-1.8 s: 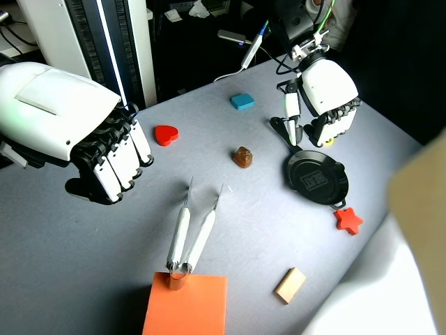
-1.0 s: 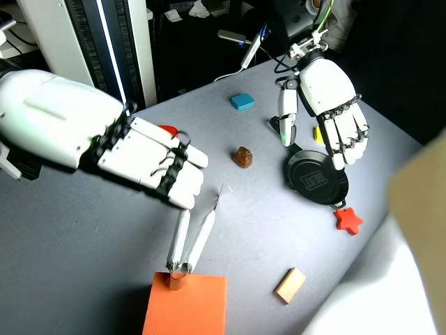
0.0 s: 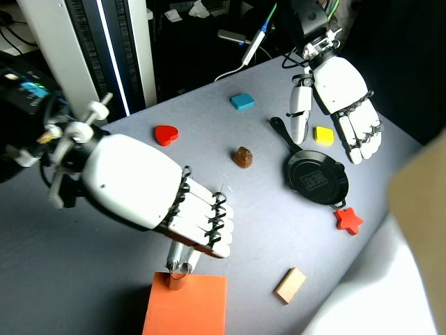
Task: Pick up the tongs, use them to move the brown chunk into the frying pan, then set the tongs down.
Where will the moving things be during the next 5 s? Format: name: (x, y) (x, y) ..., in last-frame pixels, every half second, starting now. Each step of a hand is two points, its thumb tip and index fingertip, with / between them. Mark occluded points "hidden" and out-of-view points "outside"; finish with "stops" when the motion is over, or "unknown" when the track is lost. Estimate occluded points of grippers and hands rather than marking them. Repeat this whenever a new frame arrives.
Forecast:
orange box: (185, 304) (185, 304) (185, 304) (185, 304) (185, 304) (185, 304) (183, 305) (176, 305) (167, 306) (164, 306) (163, 306)
left robot hand: (132, 206)/(231, 211) (164, 206)/(249, 218) (171, 216)/(242, 230) (173, 224)/(239, 235) (175, 228)/(236, 238) (175, 230)/(236, 240) (176, 230)/(227, 241) (176, 229)/(215, 238) (176, 226)/(206, 232) (178, 222)/(207, 228) (182, 219)/(211, 226)
right robot hand: (298, 143)/(357, 163) (296, 142)/(355, 159) (289, 142)/(344, 163) (290, 142)/(345, 163) stops

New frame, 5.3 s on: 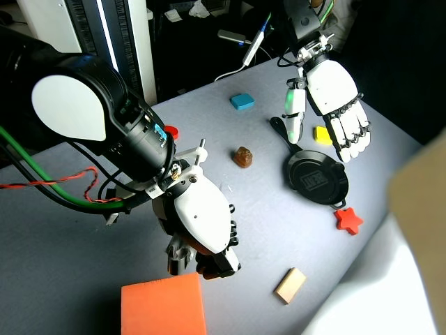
white-handled metal tongs: (194, 226) (201, 207) (207, 188) (210, 176) (211, 171) (210, 169) (212, 168) stops
left robot hand: (185, 218)/(213, 225) (191, 199)/(219, 209) (197, 181)/(225, 193) (200, 169)/(228, 183) (201, 164)/(227, 179) (201, 162)/(225, 176) (203, 161)/(227, 175) stops
right robot hand: (293, 142)/(346, 161) (295, 143)/(349, 161) (298, 143)/(351, 161) (304, 144)/(356, 160) (313, 144)/(364, 158) (319, 145)/(369, 157) stops

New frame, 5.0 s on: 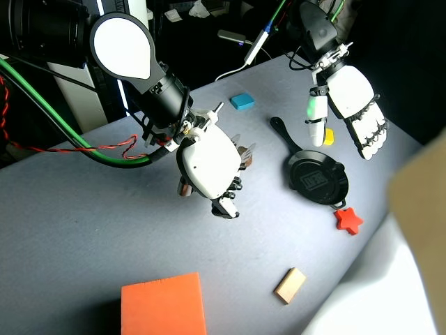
white-handled metal tongs: (215, 167) (215, 173) (215, 174) (216, 174) (216, 174) (217, 174) (217, 174) (219, 172) (226, 170) (248, 178) (276, 194)
brown chunk: (242, 157) (242, 157) (242, 156) (242, 156) (241, 155) (240, 155) (238, 155) (240, 155) (247, 154) (256, 151) hidden
left robot hand: (205, 160)/(229, 173) (206, 166)/(229, 179) (208, 168)/(228, 179) (209, 168)/(228, 179) (210, 168)/(229, 178) (210, 168)/(229, 177) (212, 168)/(230, 176) (214, 167)/(231, 175) (220, 165)/(238, 173) (242, 172)/(261, 180) (270, 187)/(289, 196)
right robot hand: (317, 145)/(367, 158) (317, 145)/(367, 158) (318, 145)/(368, 158) (318, 145)/(368, 158) (318, 145)/(368, 158) (318, 145)/(368, 158) (319, 145)/(368, 157) (318, 145)/(369, 158) (318, 145)/(367, 158) (325, 145)/(373, 156) (337, 145)/(382, 154)

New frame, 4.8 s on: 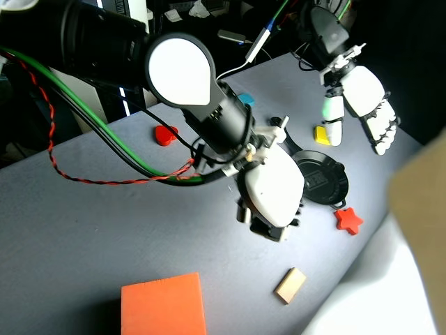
white-handled metal tongs: (269, 192) (286, 196) (301, 196) (305, 195) (298, 191) (289, 186) (264, 167) (225, 167) (216, 180) (218, 186) (220, 189)
left robot hand: (263, 186)/(282, 195) (281, 189)/(300, 198) (295, 189)/(316, 198) (297, 188)/(320, 197) (289, 184)/(314, 195) (280, 179)/(307, 191) (254, 160)/(283, 173) (213, 161)/(244, 174) (204, 176)/(235, 186) (201, 181)/(236, 191) (197, 184)/(237, 194)
right robot hand: (335, 144)/(380, 154) (339, 145)/(383, 154) (341, 145)/(386, 153) (341, 144)/(386, 153) (337, 146)/(381, 156) (329, 149)/(373, 161) (311, 155)/(357, 171) (299, 158)/(347, 176) (294, 159)/(342, 178) (288, 158)/(332, 179) (281, 156)/(320, 180)

